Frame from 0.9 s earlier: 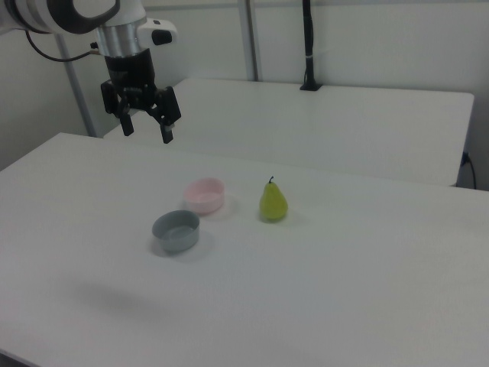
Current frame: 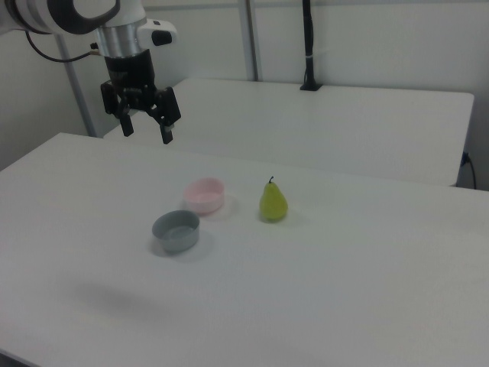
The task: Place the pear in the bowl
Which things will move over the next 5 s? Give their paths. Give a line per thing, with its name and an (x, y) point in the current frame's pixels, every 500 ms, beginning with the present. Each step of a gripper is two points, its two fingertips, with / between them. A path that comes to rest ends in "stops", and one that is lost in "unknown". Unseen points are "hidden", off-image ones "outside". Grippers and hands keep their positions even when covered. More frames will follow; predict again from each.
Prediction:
gripper: (168, 142)/(132, 135) (168, 142)/(132, 136) (176, 146)/(139, 141) (214, 147)/(178, 147) (254, 156)/(223, 154) (274, 164)/(245, 161) (284, 181)/(255, 178) (283, 183)/(256, 181) (283, 190)/(257, 187) (282, 191)/(263, 190) (280, 190)/(266, 189)

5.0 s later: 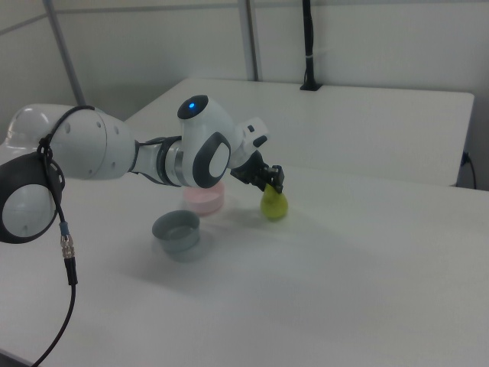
green pear: (274, 201) (272, 194) (241, 181) (209, 167) (203, 169) (203, 174) (203, 179) (203, 182) (203, 185) stops
gripper: (280, 190)/(266, 189) (280, 184)/(265, 183) (250, 160)/(236, 160) (213, 154)/(200, 152) (210, 154)/(197, 152) (210, 163)/(197, 161) (209, 170)/(196, 168) (208, 175)/(195, 172) (214, 169)/(187, 164) (209, 156)/(182, 151) (182, 148)/(155, 143)

